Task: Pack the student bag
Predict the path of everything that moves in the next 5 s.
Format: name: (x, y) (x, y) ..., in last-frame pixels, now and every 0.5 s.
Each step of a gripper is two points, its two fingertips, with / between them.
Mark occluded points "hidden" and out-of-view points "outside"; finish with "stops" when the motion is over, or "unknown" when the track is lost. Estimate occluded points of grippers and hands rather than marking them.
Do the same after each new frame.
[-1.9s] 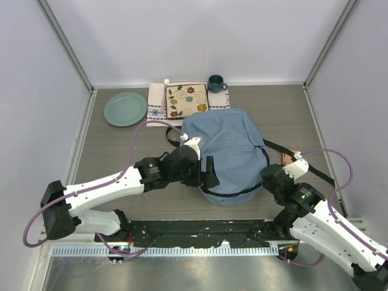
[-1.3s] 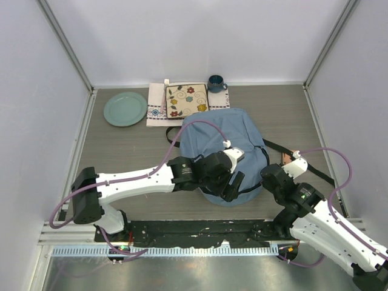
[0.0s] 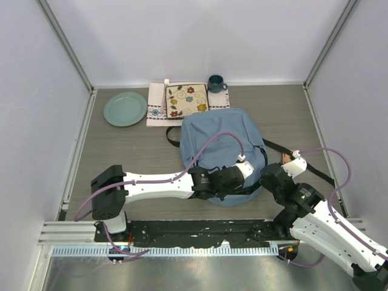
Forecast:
blue fabric backpack: (224, 156) (224, 156) (224, 156) (224, 156) (224, 156) (224, 156) (224, 156) (224, 157) (218, 158) (215, 159) (214, 159)
robot's left gripper: (224, 186)/(224, 186) (221, 184)/(221, 184) (200, 163)/(221, 176) (170, 155)/(191, 154) (186, 155)/(190, 155) (179, 162)/(191, 160) (185, 150)/(200, 147) (188, 153)/(193, 152) (186, 157)/(186, 157) (181, 165)/(181, 165) (182, 165)/(182, 165)
robot's right gripper: (264, 175)/(264, 175) (263, 174)/(264, 175) (268, 162)/(282, 175) (260, 169)/(276, 182) (256, 168)/(272, 181) (252, 171)/(269, 181) (251, 170)/(268, 180) (252, 170)/(268, 180) (252, 169)/(270, 179) (244, 146)/(263, 153) (206, 172)/(217, 170)

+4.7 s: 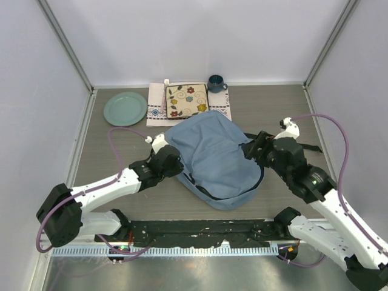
blue fabric backpack: (215, 159) (214, 159) (214, 159) (214, 159) (214, 159) (213, 159) (209, 158) (205, 157) stops
robot's left gripper: (181, 165)/(181, 165) (182, 165)/(183, 165) (183, 164)/(183, 164) (183, 163)/(184, 163) (183, 164)/(183, 164) (180, 163)/(181, 163) (177, 160)/(177, 160) (170, 155)/(171, 155) stops
robot's right gripper: (242, 147)/(257, 152) (196, 179)/(207, 177) (188, 177)/(197, 176) (187, 178)/(194, 177) (191, 176)/(192, 176) (198, 178)/(199, 178) (200, 182)/(200, 181) (201, 185)/(204, 183) (177, 172)/(188, 169) (177, 177)/(184, 175) (180, 176)/(180, 176)

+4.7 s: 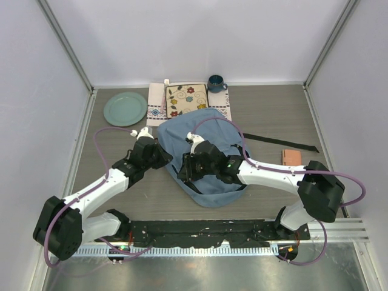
blue fabric backpack: (204, 157) (204, 157) (204, 157) (204, 157) (204, 157) (204, 157) (201, 157) (197, 157) stops
robot's left gripper: (171, 157)/(171, 157) (171, 157)/(171, 157) (171, 156)/(171, 156) (170, 154)/(170, 154) (159, 155)/(172, 147) (167, 179)/(179, 167) (180, 175)/(180, 174) (171, 173)/(171, 173) (158, 174)/(170, 169) (172, 167)/(187, 170) (175, 189)/(187, 179)
robot's right gripper: (178, 177)/(182, 175) (181, 176)/(182, 176) (182, 176)/(182, 176) (186, 183)/(186, 183) (192, 185)/(193, 185) (190, 182)/(190, 182) (193, 184)/(193, 184) (205, 185)/(206, 185) (210, 186)/(210, 186) (206, 183)/(206, 183) (207, 181)/(208, 181)

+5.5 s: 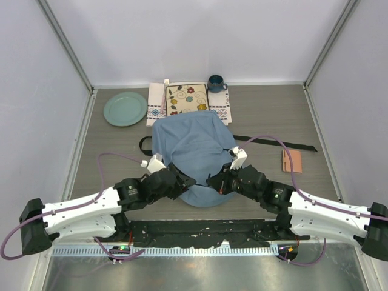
blue fabric backpack: (196, 158) (192, 160) (186, 163) (186, 163) (186, 163) (186, 163) (186, 164) (186, 166) (187, 167) (187, 167) (195, 165)
robot's left gripper: (188, 186)/(194, 180) (182, 187)/(183, 186) (161, 194)/(162, 193) (162, 173)/(181, 171) (193, 179)/(210, 192) (206, 183)/(220, 197) (211, 196)/(211, 196) (212, 203)/(212, 204) (208, 208)/(208, 209) (206, 209)/(207, 209) (188, 196)/(208, 205)
robot's right gripper: (208, 180)/(208, 180) (215, 180)/(215, 180) (225, 177)/(225, 177) (221, 175)/(221, 175) (221, 175)/(222, 175) (222, 175)/(222, 175) (222, 176)/(223, 176) (228, 166)/(229, 166) (226, 161)/(227, 161) (224, 159)/(225, 159) (241, 152)/(241, 152)

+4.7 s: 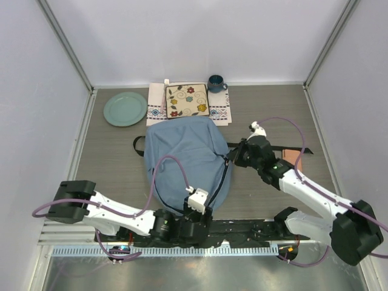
blue fabric backpack: (187, 166) (199, 165) (199, 165) (199, 168) (199, 169) (200, 169) (199, 172) (202, 177) (207, 181) stops
robot's left gripper: (200, 210)/(212, 216) (173, 173)/(195, 176) (176, 155)/(199, 158) (206, 138)/(228, 144) (207, 146)/(227, 152) (211, 157)/(212, 157) (212, 166)/(213, 166) (217, 174)/(217, 174) (220, 179)/(221, 179) (216, 178)/(221, 180) (209, 174)/(221, 176)
robot's right gripper: (229, 155)/(229, 155) (238, 154)/(247, 158) (230, 155)/(244, 159) (235, 169)/(235, 169) (234, 172)/(235, 172) (235, 173)/(235, 174) (234, 175)/(236, 176) (235, 170)/(243, 174) (229, 169)/(232, 171) (231, 174)/(231, 175) (228, 178)/(229, 178)

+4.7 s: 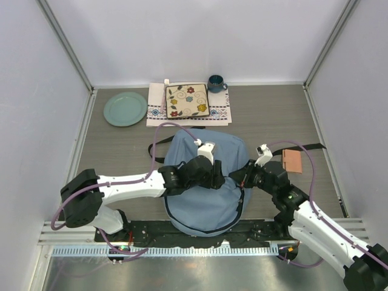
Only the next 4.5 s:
robot's left gripper: (213, 177)/(223, 179) (209, 175)/(222, 176) (213, 176)/(218, 176) (219, 176)/(219, 176) (215, 173)/(215, 173) (213, 172)/(213, 172) (208, 169)/(209, 169) (202, 166)/(202, 166) (174, 155)/(174, 155) (164, 157)/(170, 156)
robot's right gripper: (230, 175)/(230, 175) (227, 179)/(228, 179) (228, 179)/(228, 179) (229, 180)/(231, 180) (228, 180)/(239, 181) (223, 187)/(230, 187) (227, 187)/(227, 187) (226, 187)/(227, 187) (226, 187)/(227, 187) (227, 176)/(227, 176)

